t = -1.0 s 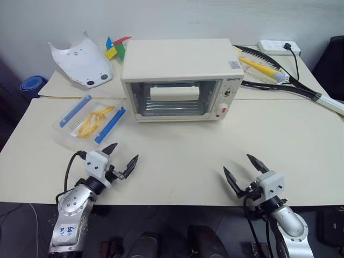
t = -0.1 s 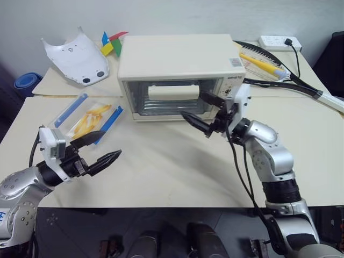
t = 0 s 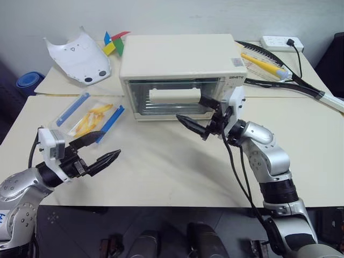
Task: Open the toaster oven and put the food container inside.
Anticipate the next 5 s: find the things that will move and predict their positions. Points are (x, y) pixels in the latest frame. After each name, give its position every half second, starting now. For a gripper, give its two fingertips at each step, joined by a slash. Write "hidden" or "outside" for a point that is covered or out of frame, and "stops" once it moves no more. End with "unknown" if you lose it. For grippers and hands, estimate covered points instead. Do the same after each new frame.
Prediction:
glass toaster oven door with white handle: (173, 98) (171, 123) (174, 132) (174, 140) (174, 141) (170, 141) (170, 141) (170, 141) (171, 141) (174, 140) (175, 140)
clear food container with blue clips: (88, 121) (87, 121) (90, 121) (90, 122) (91, 122) (88, 120) (87, 119) (82, 116) (92, 121) (136, 133) (164, 130)
left gripper: (105, 132)/(121, 150) (98, 96)/(106, 101) (139, 124)/(141, 126) (141, 144)/(143, 146) (47, 179)/(70, 176) (69, 146)/(77, 148) (79, 130)/(80, 134) (62, 129)/(64, 132) (62, 130)/(64, 133) (105, 133)/(107, 135) (137, 125)/(139, 128)
right gripper: (197, 97)/(176, 115) (192, 133)/(181, 160) (207, 141)/(196, 165) (244, 140)/(226, 161) (211, 116)/(197, 145) (207, 121)/(194, 149) (207, 124)/(194, 150) (208, 124)/(193, 150) (214, 128)/(199, 153) (223, 134)/(208, 158) (227, 132)/(209, 155)

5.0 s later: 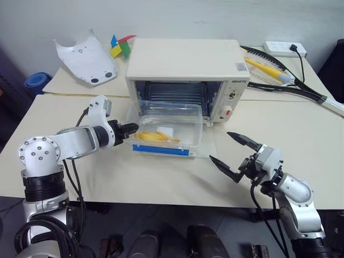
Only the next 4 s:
glass toaster oven door with white handle: (175, 140) (167, 140) (174, 140) (169, 139) (168, 139) (168, 135) (167, 130) (166, 103) (165, 98)
clear food container with blue clips: (164, 130) (159, 130) (167, 127) (170, 104) (168, 100) stops
left gripper: (137, 125)/(139, 128) (110, 119)/(112, 121) (138, 150)/(139, 153) (143, 124)/(145, 127) (124, 123)/(129, 129) (109, 124)/(118, 140) (98, 124)/(109, 147) (96, 125)/(109, 147) (95, 147)/(107, 169)
right gripper: (227, 132)/(209, 155) (219, 136)/(208, 156) (177, 153)/(176, 155) (181, 126)/(180, 128) (189, 126)/(188, 130) (192, 133)/(190, 140) (193, 135)/(191, 141) (200, 113)/(198, 118) (215, 141)/(212, 155)

